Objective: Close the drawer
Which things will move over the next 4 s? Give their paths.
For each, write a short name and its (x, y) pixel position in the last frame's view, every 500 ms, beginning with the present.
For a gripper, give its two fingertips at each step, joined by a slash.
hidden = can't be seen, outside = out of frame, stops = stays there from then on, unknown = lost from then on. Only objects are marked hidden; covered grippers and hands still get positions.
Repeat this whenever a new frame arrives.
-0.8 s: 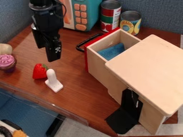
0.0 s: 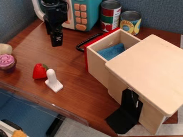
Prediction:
red-fronted wooden drawer: (115, 59) (115, 59) (115, 59) (115, 59) (121, 63) (131, 70) (141, 76) (144, 78) (144, 78)
black robot gripper: (57, 46)/(49, 34) (62, 44)/(64, 33) (67, 42)/(79, 33) (76, 43)/(92, 35) (81, 53)/(95, 44) (85, 63)/(100, 54) (90, 70)/(107, 62) (92, 75)/(106, 66) (78, 62)/(88, 51)

